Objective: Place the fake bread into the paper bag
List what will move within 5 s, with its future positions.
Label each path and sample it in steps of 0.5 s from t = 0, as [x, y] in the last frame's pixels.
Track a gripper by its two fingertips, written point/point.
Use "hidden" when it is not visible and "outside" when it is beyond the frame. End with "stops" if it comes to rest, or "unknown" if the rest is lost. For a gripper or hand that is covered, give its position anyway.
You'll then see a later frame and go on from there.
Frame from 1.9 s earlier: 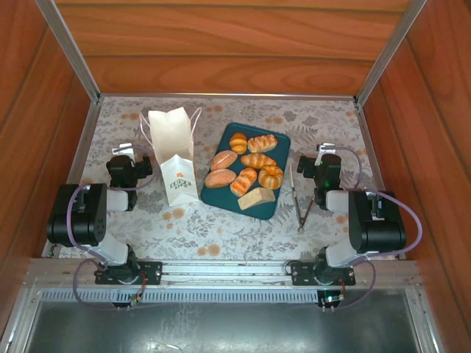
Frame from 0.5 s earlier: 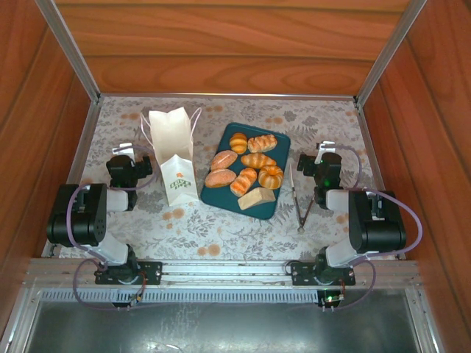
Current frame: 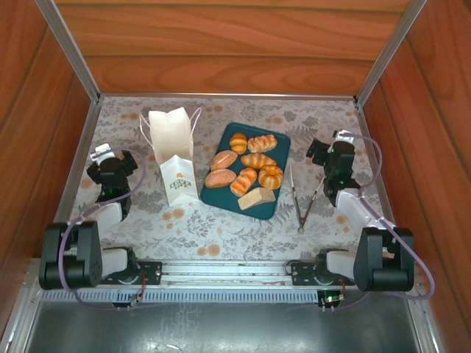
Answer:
metal tongs with slotted tips: [303, 197] [303, 197] [303, 197] [303, 197] [303, 197] [303, 197] [305, 190] [308, 172] [304, 159] [295, 154] [287, 156]
robot's left gripper: [96, 162]/[122, 151] [83, 155]/[109, 138] [93, 146]/[119, 130] [106, 150]/[130, 134] [111, 151]/[134, 134] [111, 151]/[134, 134] [112, 151]/[134, 134] [112, 151]/[134, 134] [107, 140]/[130, 123] [123, 115]/[150, 103] [120, 128]/[145, 121]
robot's right gripper: [315, 140]/[340, 148] [308, 140]/[328, 152] [300, 167]/[322, 178] [293, 198]/[317, 207] [290, 202]/[313, 209] [291, 206]/[311, 211] [297, 205]/[307, 207] [303, 178]/[311, 181] [298, 168]/[309, 172] [287, 163]/[299, 166] [279, 168]/[291, 170]

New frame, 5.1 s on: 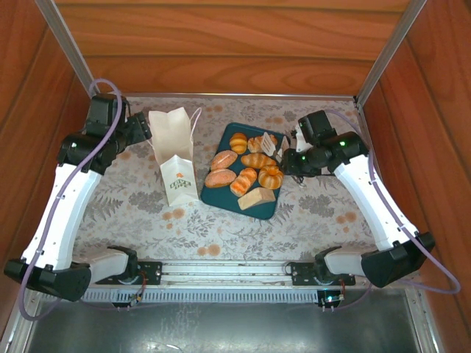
metal tongs with slotted tips: [286, 157] [286, 164] [286, 172] [284, 174] [282, 173] [279, 176] [279, 178] [286, 164] [263, 126] [232, 116] [213, 125]
round ridged bun: [271, 177] [271, 177] [271, 177] [271, 177] [271, 177] [271, 177] [271, 177] [274, 155] [243, 111] [206, 100] [189, 112]
robot's left gripper: [122, 128]/[146, 122] [132, 125]/[139, 123] [136, 122]/[136, 122] [136, 120]/[136, 120] [137, 119]/[137, 119] [137, 120]/[138, 120] [138, 120]/[138, 120] [138, 120]/[138, 120] [137, 121]/[137, 121] [137, 121]/[137, 121] [133, 123]/[133, 123]
robot's right gripper: [279, 169]/[292, 170] [279, 177]/[291, 177] [281, 187]/[294, 187] [283, 183]/[298, 183] [280, 183]/[295, 184] [276, 188]/[292, 189] [278, 189]/[289, 190] [283, 176]/[294, 177] [261, 139]/[271, 138] [224, 126]/[234, 124] [197, 132]/[206, 131]

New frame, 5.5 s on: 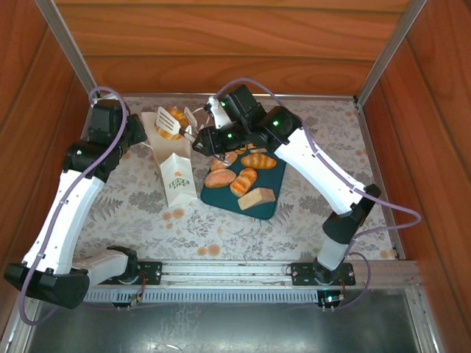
metal tongs with slotted tips: [194, 135] [220, 147] [247, 159] [269, 171] [269, 183] [270, 195] [271, 201] [275, 201] [277, 198] [278, 190] [274, 169]
round ridged bun: [171, 124] [173, 136] [174, 148] [175, 158] stops
pale bread wedge: [256, 198] [256, 198] [256, 198] [256, 198] [256, 198] [256, 198] [256, 198] [257, 198] [259, 194] [259, 183] [251, 156]
robot's right gripper: [194, 148]/[207, 146] [190, 140]/[203, 138] [245, 132]/[258, 131] [267, 189]/[280, 193] [267, 202]/[281, 205] [268, 209]/[282, 208] [270, 212]/[281, 211] [274, 212]/[283, 211] [277, 209]/[285, 209] [277, 202]/[284, 201] [272, 183]/[279, 183]

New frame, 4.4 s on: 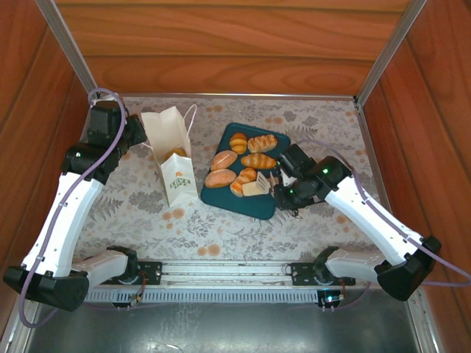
metal tongs with slotted tips: [279, 193] [275, 177] [267, 135] [243, 104] [213, 109] [205, 130] [205, 137] [206, 138] [214, 136] [252, 158] [263, 174]
pale bread wedge: [261, 188] [254, 166] [240, 113] [205, 79] [169, 87] [167, 113] [167, 122] [166, 126] hidden hidden hidden
robot's right gripper: [277, 204]/[284, 203] [273, 188]/[280, 188] [265, 148]/[271, 148] [239, 118]/[245, 118] [213, 124]/[218, 124] [204, 143]/[208, 144] [204, 150]/[207, 151] [203, 153]/[211, 156] [206, 142]/[212, 144] [260, 156]/[268, 157] [259, 191]/[270, 194]

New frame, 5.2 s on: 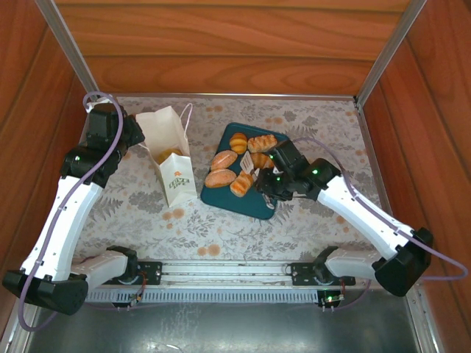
metal tongs with slotted tips: [260, 179] [255, 181] [253, 184] [260, 182] [265, 160] [253, 121] [226, 102] [209, 103] [201, 112] [193, 120] [228, 133]
striped oblong bread roll: [244, 182] [244, 182] [244, 182] [248, 179] [247, 150] [228, 107] [196, 86] hidden hidden hidden hidden
robot's left gripper: [129, 123]/[129, 123] [129, 122]/[129, 122] [129, 123]/[130, 123] [129, 123]/[130, 123] [124, 124]/[131, 121] [118, 124]/[127, 120] [124, 125]/[124, 125] stops
robot's right gripper: [254, 187]/[266, 191] [250, 189]/[262, 194] [247, 193]/[255, 197] [255, 190]/[262, 193] [260, 170]/[266, 173] [250, 131]/[255, 133] [227, 112]/[232, 112] [197, 124]/[202, 123] [190, 143]/[198, 140] [189, 140]/[199, 136] [234, 121]/[244, 118]

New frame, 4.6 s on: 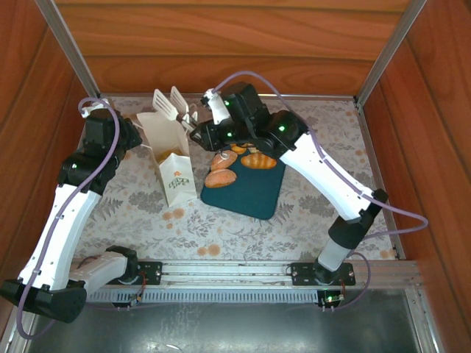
metal tongs with slotted tips: [191, 122] [237, 136] [273, 148] [275, 155] [277, 161] [278, 166] [270, 167] [251, 176] [242, 176] [235, 181] [236, 185]
robot's right gripper: [191, 137]/[201, 133] [248, 127]/[258, 125] [270, 160]/[280, 161] [272, 161]/[281, 163] [276, 172]/[283, 174] [273, 177]/[279, 180] [264, 176]/[272, 179] [248, 185]/[258, 187] [240, 185]/[253, 185] [234, 191]/[247, 189] [235, 194]/[245, 192]

